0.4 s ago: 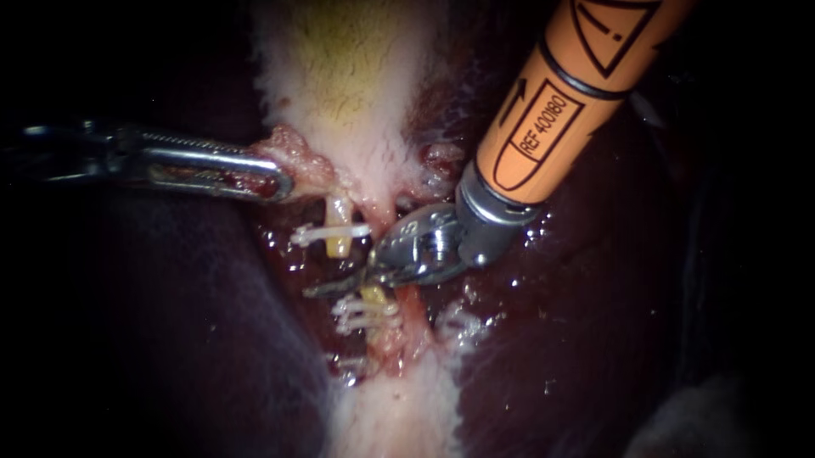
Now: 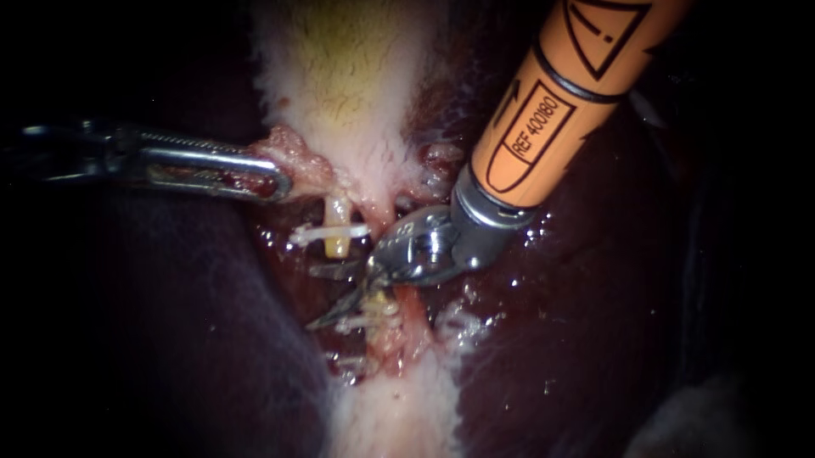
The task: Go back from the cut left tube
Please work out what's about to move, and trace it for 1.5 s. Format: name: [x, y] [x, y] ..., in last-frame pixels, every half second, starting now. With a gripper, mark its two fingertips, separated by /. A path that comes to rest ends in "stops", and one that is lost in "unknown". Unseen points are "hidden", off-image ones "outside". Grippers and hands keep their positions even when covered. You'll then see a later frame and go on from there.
right gripper: [309, 271]/[307, 328] [322, 279]/[326, 336] [396, 260]/[399, 323] [470, 242]/[471, 309]

